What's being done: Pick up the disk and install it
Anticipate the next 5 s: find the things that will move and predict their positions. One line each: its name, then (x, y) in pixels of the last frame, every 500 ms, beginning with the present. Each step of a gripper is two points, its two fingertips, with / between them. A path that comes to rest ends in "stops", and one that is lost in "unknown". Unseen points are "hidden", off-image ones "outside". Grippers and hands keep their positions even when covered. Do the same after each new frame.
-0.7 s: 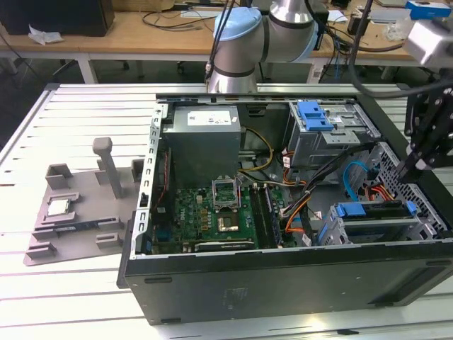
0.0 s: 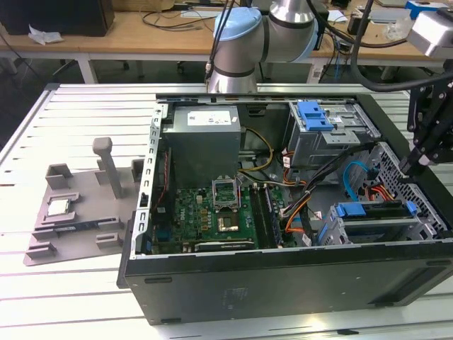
blue SATA cable: (356, 177) (356, 177) (356, 177) (356, 177) (356, 177) (356, 177) (356, 178) (357, 179) (359, 184) (361, 187) (361, 188)
black robot gripper: (401, 168)/(406, 174) (399, 163)/(408, 178) (391, 161)/(402, 181) (382, 164)/(393, 182) (368, 166)/(379, 183) (361, 167)/(370, 182) (362, 170)/(368, 180) (365, 176)/(369, 183) (368, 187)/(372, 194) (372, 196)/(377, 203) (373, 198)/(377, 205)

